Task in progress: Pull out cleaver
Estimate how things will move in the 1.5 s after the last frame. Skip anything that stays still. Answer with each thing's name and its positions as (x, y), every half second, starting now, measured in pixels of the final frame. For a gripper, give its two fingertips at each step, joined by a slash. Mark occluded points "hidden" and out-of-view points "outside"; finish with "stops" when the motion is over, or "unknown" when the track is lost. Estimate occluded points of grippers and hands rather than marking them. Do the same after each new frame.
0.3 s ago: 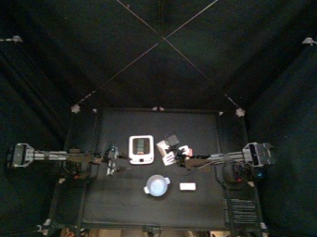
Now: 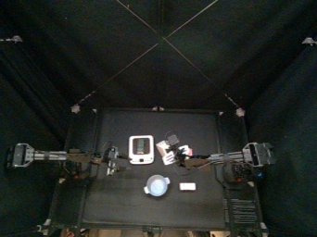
robot's right gripper: (166, 151)/(169, 149) (168, 151)/(171, 150) (172, 152)/(175, 150) (172, 153)/(175, 152)

